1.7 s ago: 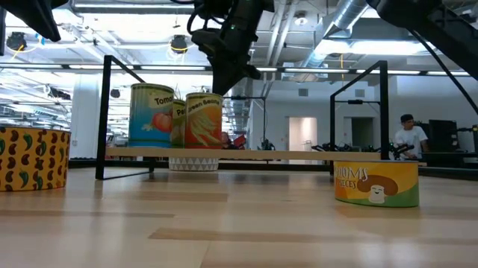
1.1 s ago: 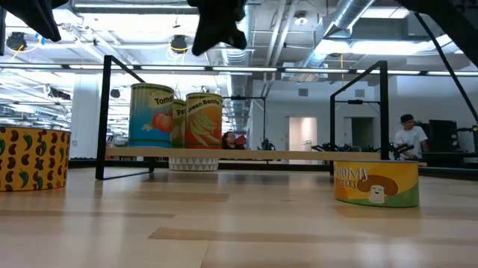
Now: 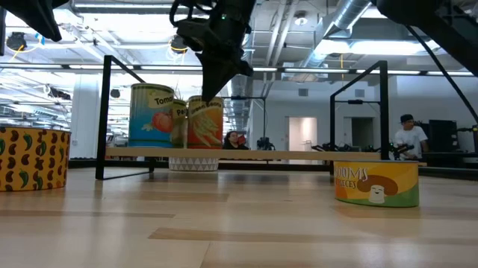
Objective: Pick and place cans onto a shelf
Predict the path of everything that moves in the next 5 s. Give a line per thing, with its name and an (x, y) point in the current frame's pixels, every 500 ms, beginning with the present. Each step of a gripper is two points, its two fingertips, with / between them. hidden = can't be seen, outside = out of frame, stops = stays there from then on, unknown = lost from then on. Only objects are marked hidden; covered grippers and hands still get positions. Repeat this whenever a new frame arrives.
robot's left gripper: (59, 32)/(53, 29) (59, 32)/(53, 29) (59, 32)/(53, 29) (58, 30)/(52, 27) (39, 0)/outside outside outside outside outside stops
robot's right gripper: (207, 99)/(208, 100) (206, 99)/(208, 100) (201, 48)/(203, 50) outside outside (320, 5)/(321, 7) outside outside outside outside outside

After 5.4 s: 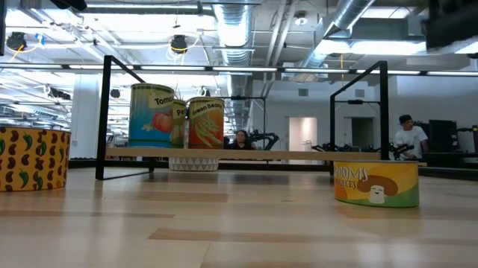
teal and pink can: hidden (397, 65) (301, 85) (280, 117) (276, 127) (274, 133) (270, 135) stops
robot's right gripper: outside (372, 42)/(372, 42) (283, 72)/(283, 72) (266, 101)/(266, 101) (266, 116)/(267, 116) (260, 115)/(265, 116) (254, 119)/(261, 121) (255, 81)/(261, 83) outside/(259, 4) outside outside/(296, 0)

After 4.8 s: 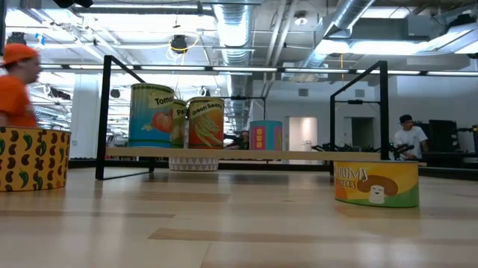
short light blue can: hidden hidden hidden hidden hidden hidden hidden hidden (376, 121) (345, 108) (315, 96)
robot's left gripper: outside outside (122, 3)/outside (133, 21)/(135, 18) (134, 24)/(136, 20) (132, 25)/(133, 21) (132, 25)/(133, 21) (131, 25)/(133, 21) (128, 26)/(129, 22) stops
robot's right gripper: outside (306, 22)/(312, 22) (351, 89)/(356, 87) (372, 120)/(379, 120) (371, 151)/(378, 151) (375, 155)/(383, 154) (376, 172)/(393, 169) (384, 164)/(385, 164) (365, 115)/(366, 115) (306, 39)/(306, 40) (279, 49)/(279, 49)

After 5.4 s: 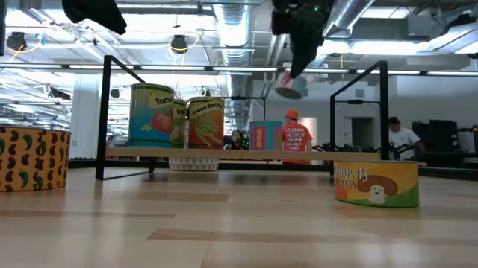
short light blue can: (291, 86) (295, 100) (299, 114) (308, 130) (319, 141) (314, 144) stops
yellow mushroom can: (376, 184) (376, 184) (376, 184) (376, 184) (376, 184) (376, 184) (376, 184) (376, 184) (376, 184) (376, 184) (381, 169)
robot's right gripper: (291, 79)/(291, 79) (306, 118)/(306, 118) (304, 118)/(304, 119) (310, 124)/(310, 124) (320, 137)/(320, 137) (315, 138)/(315, 138) (311, 123)/(311, 123) (299, 77)/(299, 80) (319, 44)/(317, 50) (337, 56)/(333, 70) (338, 141)/(331, 141)

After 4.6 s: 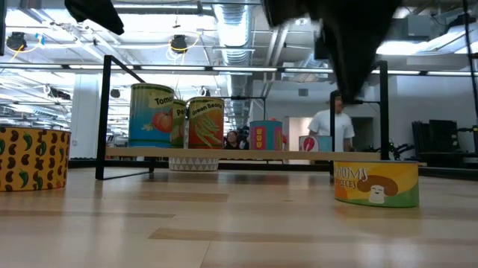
yellow mushroom can: (376, 184) (382, 166) (383, 173) (383, 182) (383, 182) (383, 182) (393, 183) (401, 177) (349, 143) (334, 136) (330, 136)
robot's right gripper: (356, 90)/(349, 100) (340, 150)/(333, 148) (358, 155)/(349, 153) (366, 152)/(353, 151) (349, 154)/(337, 154) (361, 154)/(347, 153) (357, 154)/(342, 155) (384, 173)/(366, 174) (341, 151)/(340, 151) (298, 86)/(297, 86) (303, 94)/(303, 94)

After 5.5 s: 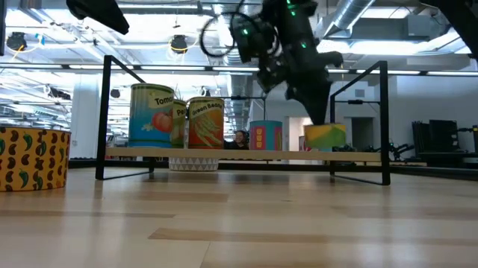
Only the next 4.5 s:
yellow mushroom can: (325, 136) (322, 134) (320, 131) (317, 133) (316, 141) (317, 141) (320, 141) (325, 141) stops
robot's left gripper: (129, 26)/(130, 23) (131, 25)/(132, 22) (131, 25)/(131, 22) (131, 25)/(131, 22) (129, 26)/(130, 22) (129, 26)/(130, 22) (129, 26)/(130, 22) (128, 26)/(128, 22) (127, 26)/(127, 22) (69, 36)/(68, 29)
robot's right gripper: (325, 126)/(325, 126) (319, 123)/(319, 124) (318, 123)/(317, 123) (318, 123)/(317, 123) (318, 122)/(315, 124) (288, 129)/(287, 131) (297, 134)/(296, 136) (304, 134)/(302, 136) (296, 106)/(295, 110) (293, 42)/(292, 50)

